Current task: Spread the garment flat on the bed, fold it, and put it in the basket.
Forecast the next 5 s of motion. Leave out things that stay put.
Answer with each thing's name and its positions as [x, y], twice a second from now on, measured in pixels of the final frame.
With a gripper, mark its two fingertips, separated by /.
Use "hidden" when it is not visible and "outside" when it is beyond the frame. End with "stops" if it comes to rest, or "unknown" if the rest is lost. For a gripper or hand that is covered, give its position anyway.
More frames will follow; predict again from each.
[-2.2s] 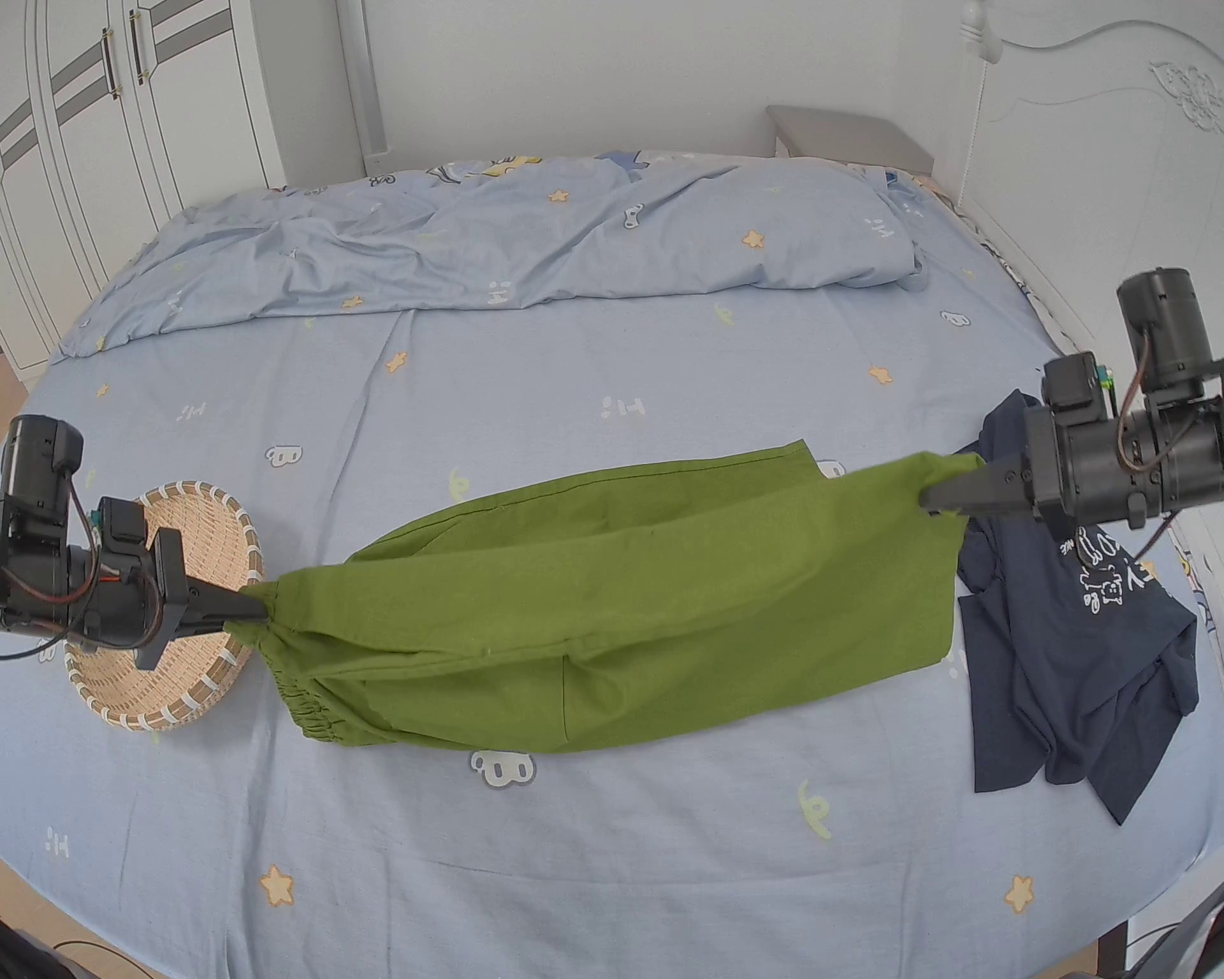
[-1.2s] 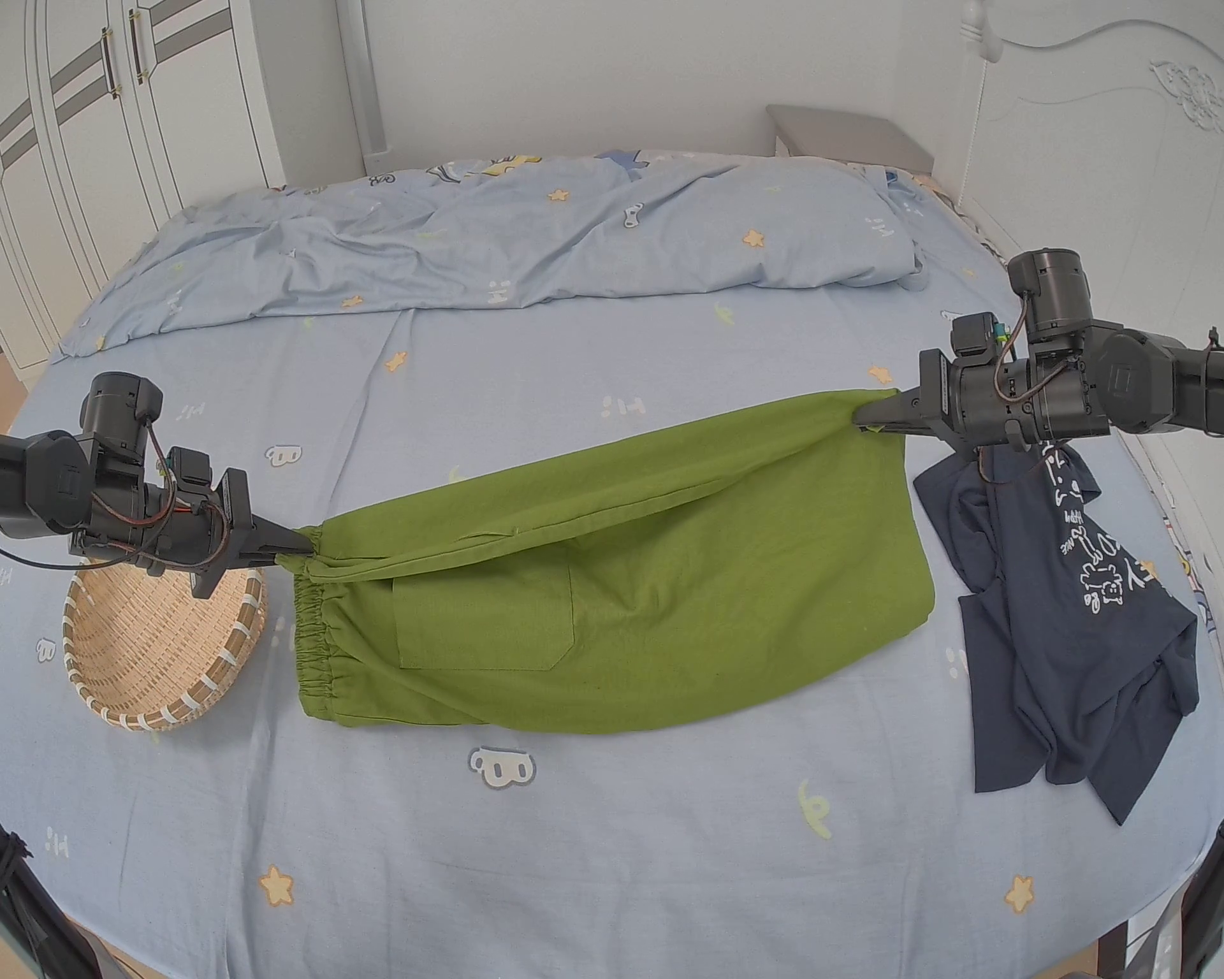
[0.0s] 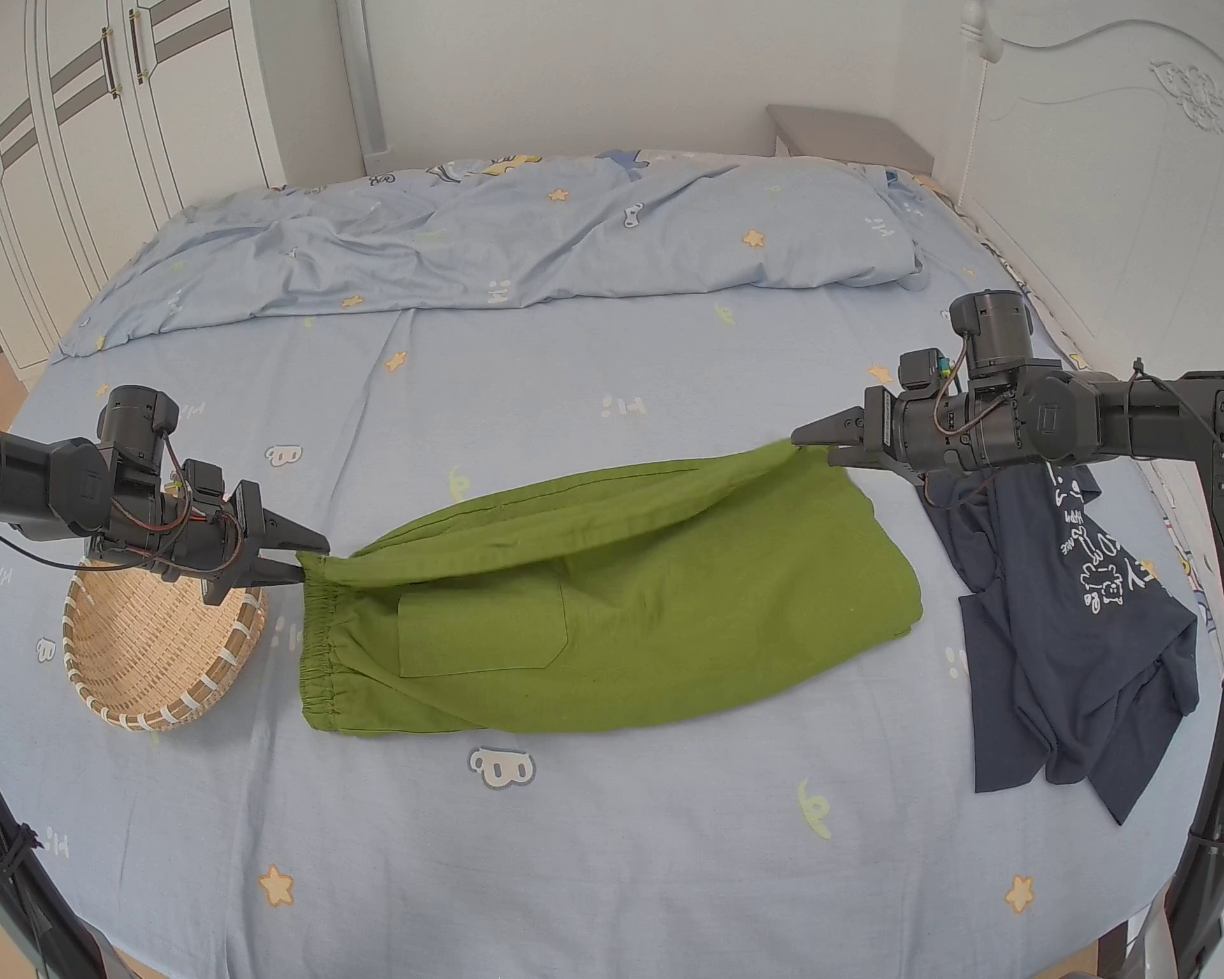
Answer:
green shorts: [612, 600] [607, 596] [604, 591] [603, 588] [602, 587] [602, 587] [602, 587] [602, 588] [602, 590] [599, 589] [593, 584]
robot's left gripper: [298, 567]/[320, 541] [313, 557]/[361, 494] [318, 539]/[366, 476] [316, 550]/[365, 487] [310, 605]/[363, 546] [301, 628]/[360, 584] [316, 647]/[375, 606] [341, 657]/[392, 614] [356, 658]/[398, 617] [362, 629]/[368, 622] [345, 606]/[352, 598]
robot's right gripper: [790, 441]/[824, 459] [768, 467]/[823, 494] [776, 524]/[831, 546] [798, 532]/[849, 555] [822, 517]/[871, 543] [826, 510]/[875, 536] [823, 513]/[873, 538] [822, 514]/[872, 539] [823, 514]/[872, 539] [837, 505]/[887, 531] [860, 544]/[909, 562]

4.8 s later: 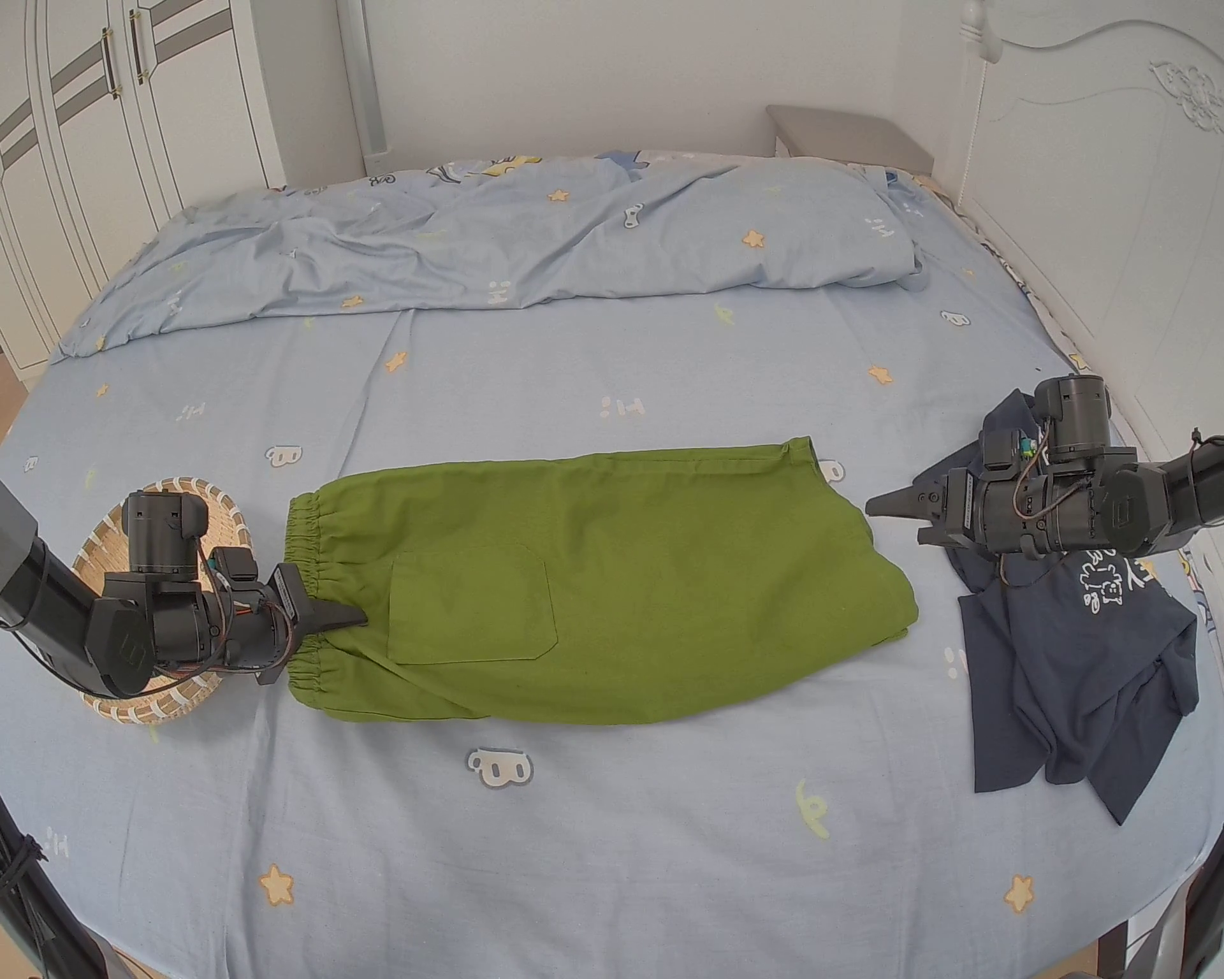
green shorts: [595, 585] [591, 581] [591, 581] [591, 581] [598, 600] [604, 646] [591, 775] [571, 825] [547, 822] [517, 815] [476, 793]
robot's left gripper: [349, 619]/[355, 610] [345, 601]/[351, 593] [346, 599]/[352, 591] [346, 599]/[352, 590] [346, 622]/[352, 613] [319, 668]/[326, 660] [289, 785]/[297, 781] [265, 829]/[273, 826] [257, 820]/[265, 817] [210, 769]/[218, 767] [178, 720]/[186, 719]
robot's right gripper: [864, 511]/[914, 536] [844, 579]/[889, 597] [823, 599]/[861, 619] [845, 610]/[848, 612] [863, 595]/[866, 598] [913, 649]/[915, 652] [909, 843]/[912, 843] [897, 895]/[905, 887] [898, 828]/[929, 813] [919, 634]/[972, 629] [924, 608]/[977, 604]

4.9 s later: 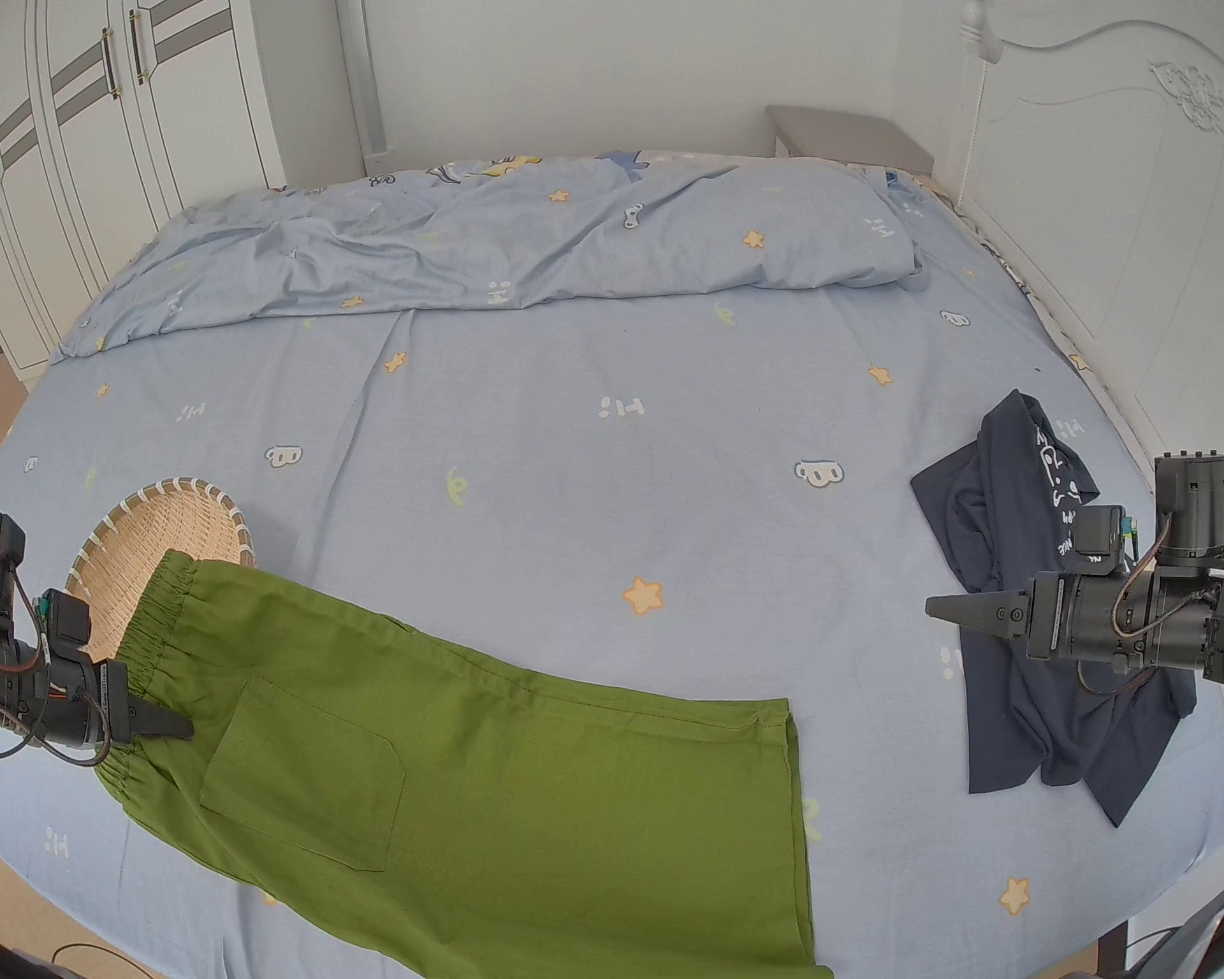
green shorts: [472, 793] [492, 793] [512, 793] [590, 820] [620, 838] [633, 846] [635, 847] [635, 847] [635, 847] [641, 847] [647, 847]
robot's left gripper: [175, 718]/[184, 717] [199, 725]/[208, 725] [304, 738]/[317, 744] [533, 811]/[553, 820] [660, 848]/[682, 854] [689, 827]/[844, 843] [608, 759]/[745, 736] [416, 766]/[494, 753] [463, 827]/[540, 824] [488, 838]/[565, 831] [519, 842]/[597, 836]
robot's right gripper: [923, 609]/[976, 605] [925, 607]/[979, 604] [921, 614]/[975, 611] [919, 616]/[975, 614] [911, 626]/[968, 623] [911, 626]/[968, 624] [886, 655]/[944, 646] [701, 868]/[770, 800] outside/[708, 931] outside/[751, 961] outside/[784, 962]

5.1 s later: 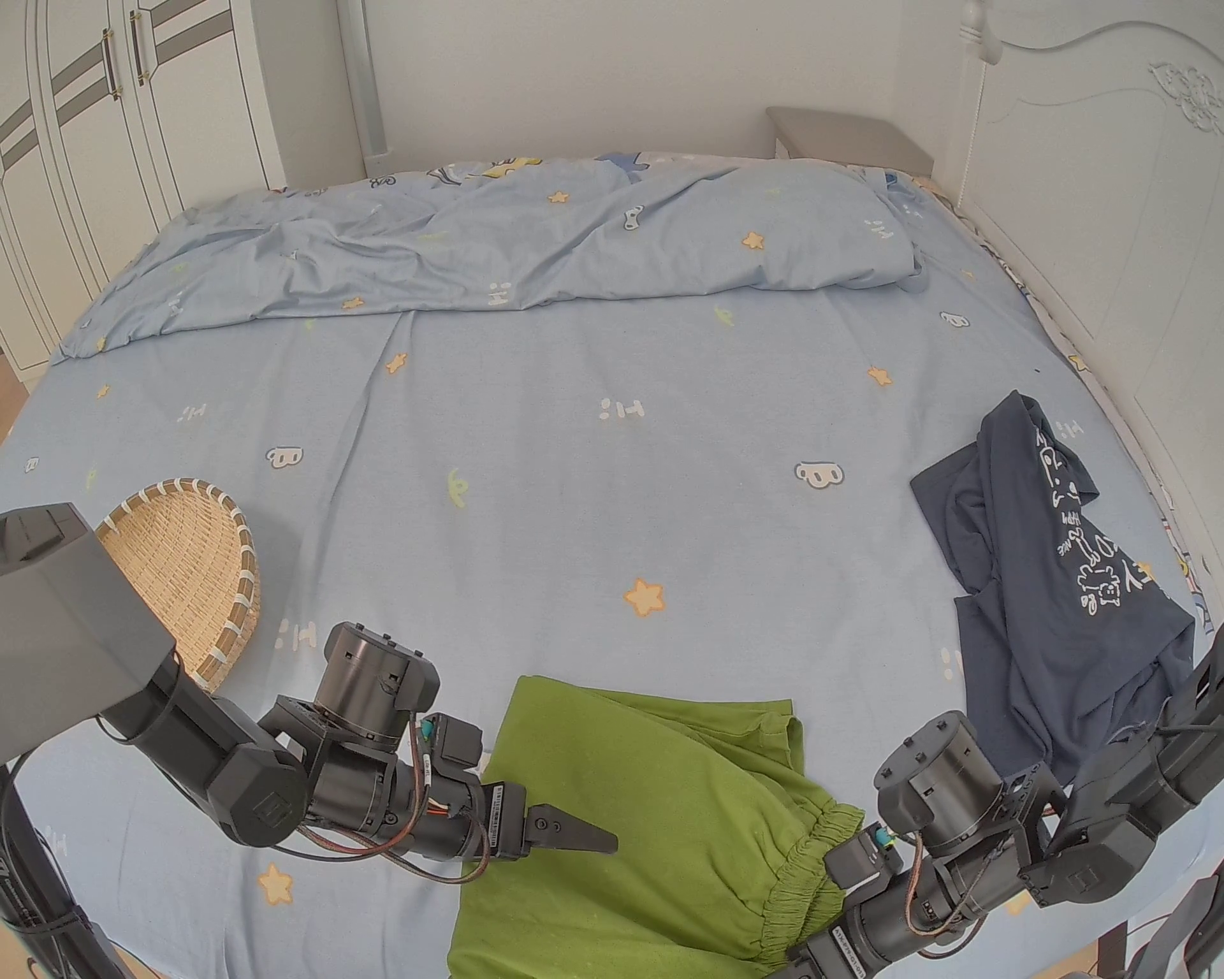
green shorts: [648, 847] [647, 850] [609, 802] [567, 747] [532, 703] [497, 659] [498, 635] [508, 616] [470, 603] [399, 594] [328, 585]
robot's left gripper: [527, 843]/[605, 838] [572, 867]/[588, 867] [569, 819]/[581, 818] [485, 640]/[497, 637] [459, 584]/[471, 580] [459, 575]/[471, 571] [460, 579]/[472, 574] [513, 595]/[526, 594] [404, 399]/[417, 394] [253, 358]/[263, 349] [222, 508]/[231, 499]
robot's right gripper: outside/[786, 953] [742, 951]/[806, 907] [772, 734]/[834, 724] [856, 554]/[910, 581] [865, 540]/[918, 570] [868, 537]/[921, 567] [872, 533]/[924, 564] [882, 521]/[933, 553] [890, 513]/[940, 546] [894, 508]/[943, 542] [905, 498]/[952, 532]

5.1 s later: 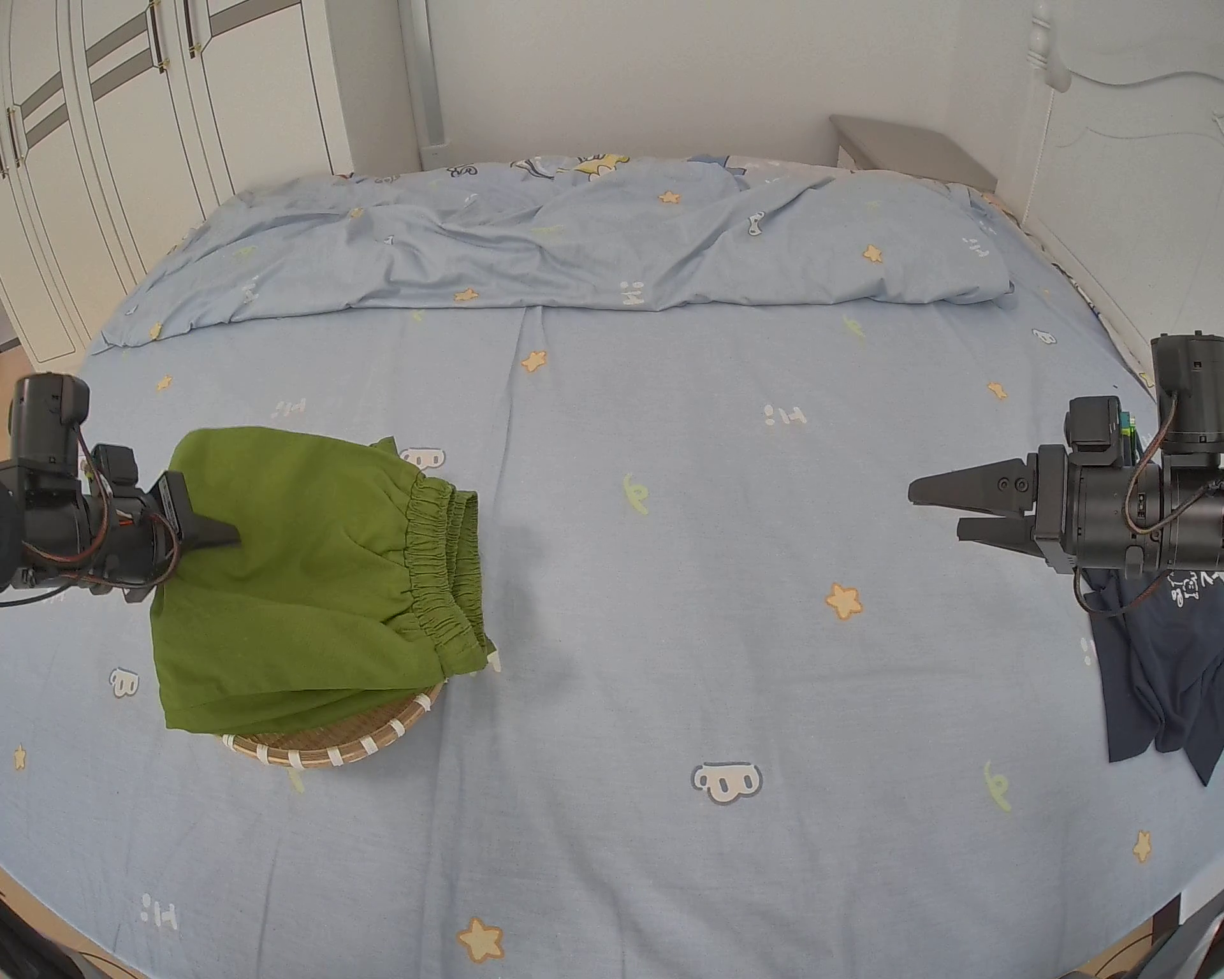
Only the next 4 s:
robot's left gripper: [222, 537]/[231, 529] [235, 574]/[243, 566] [201, 577]/[258, 523] [141, 551]/[210, 490] [14, 666]/[57, 605] [11, 840]/[36, 804] [12, 788]/[84, 826] [60, 821]/[148, 874] [62, 822]/[150, 876]
robot's right gripper: [907, 497]/[953, 530] [909, 497]/[955, 530] [908, 497]/[954, 530] [917, 513]/[966, 539] [1019, 709]/[1074, 670] [1084, 838]/[1136, 783] [1114, 867]/[1170, 799] [1143, 819]/[1207, 779] [1155, 813]/[1219, 773]

